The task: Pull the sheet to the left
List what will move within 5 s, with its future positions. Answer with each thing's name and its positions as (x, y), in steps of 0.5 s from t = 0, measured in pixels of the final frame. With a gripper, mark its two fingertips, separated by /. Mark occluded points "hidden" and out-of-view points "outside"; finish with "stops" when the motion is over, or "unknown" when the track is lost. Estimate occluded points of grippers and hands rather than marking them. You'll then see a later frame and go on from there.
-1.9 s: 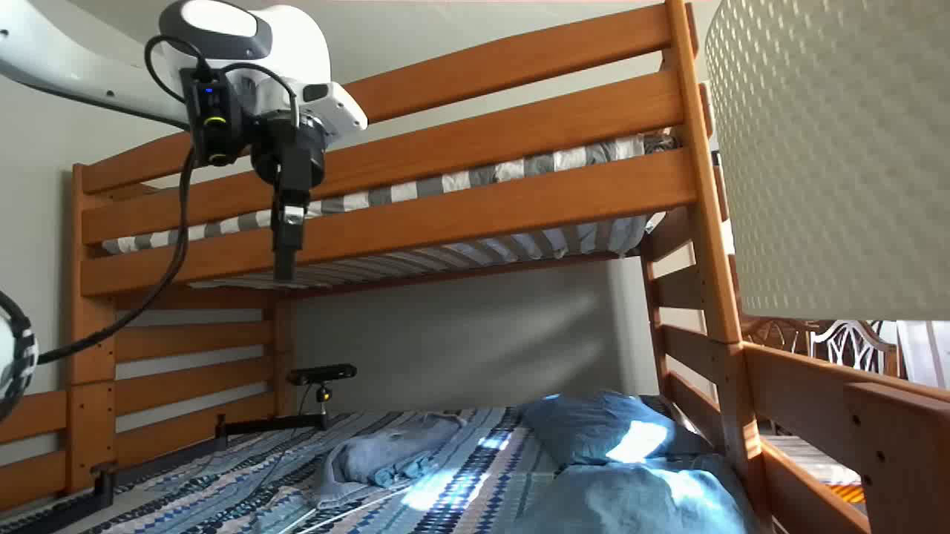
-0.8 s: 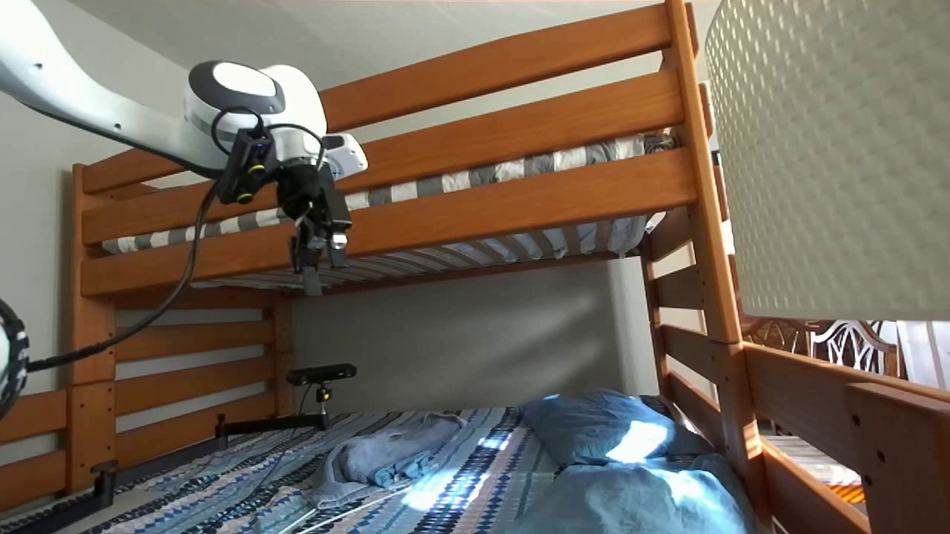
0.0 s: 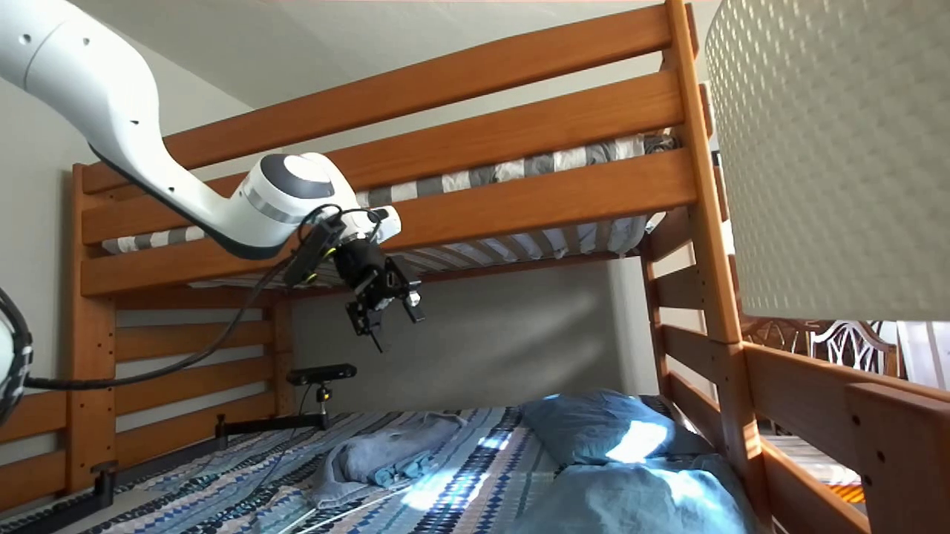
gripper: (420, 320)/(390, 348) (421, 324)/(390, 351) (421, 325)/(390, 351) (430, 364)/(394, 386) (457, 391)/(416, 413) (474, 415)/(433, 435) (487, 431)/(448, 452) (494, 439)/(455, 461) (497, 450)/(457, 471) (514, 488)/(473, 506) (527, 503)/(487, 521)

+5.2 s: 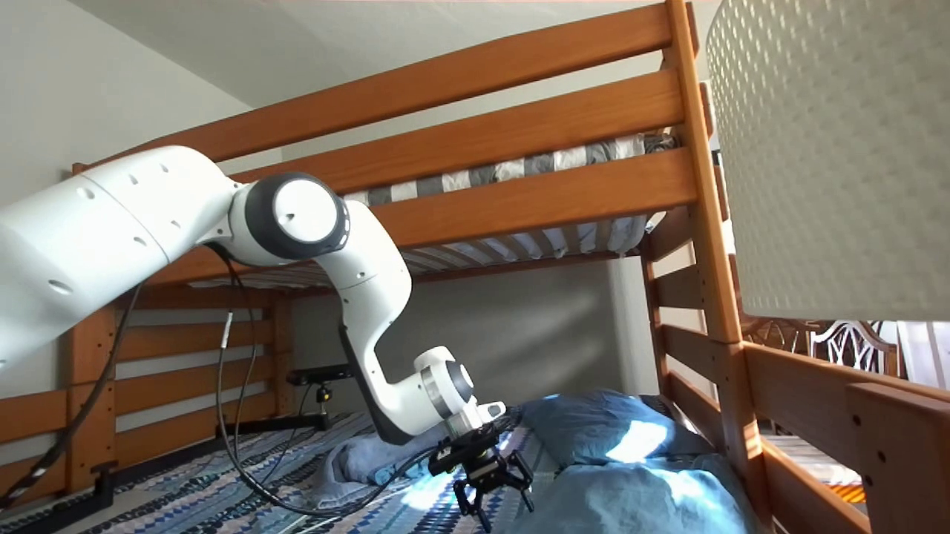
light blue pillow: (632, 504) (632, 504) (632, 504) (629, 504) (623, 504) (605, 502) (574, 501) (538, 501) (513, 500) (489, 500) (475, 501)
gripper: (530, 507)/(491, 526) (537, 531)/outside outside outside (517, 511)/(516, 512) (497, 498)/(495, 498) (469, 480)/(468, 481) (448, 477)/(446, 478) (428, 471)/(427, 472) (403, 465)/(403, 466) (385, 466)/(384, 467)

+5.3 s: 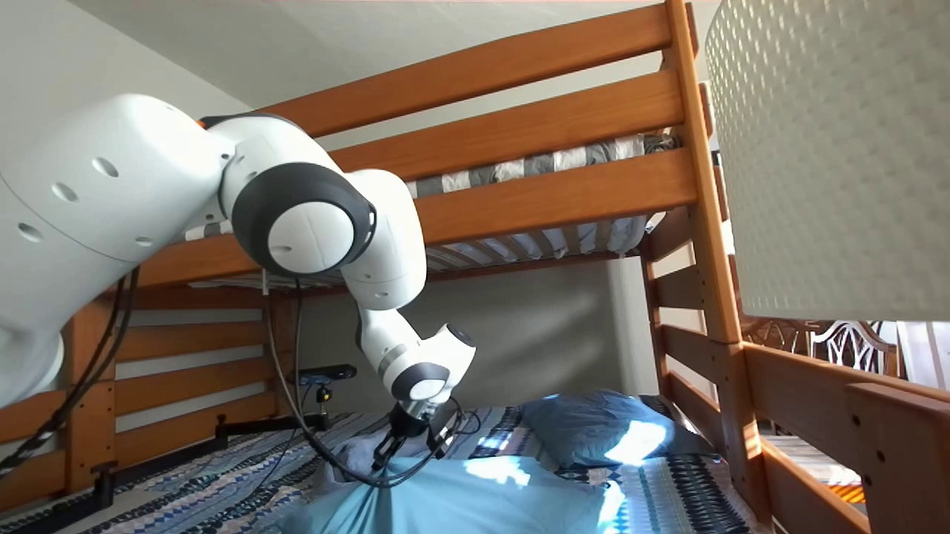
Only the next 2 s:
light blue pillow: (465, 501) (480, 503) (493, 504) stops
gripper: (380, 466)/(378, 468) (421, 450)/(404, 464) (489, 453)/(460, 478) (534, 438)/(504, 467) (579, 423)/(550, 459)

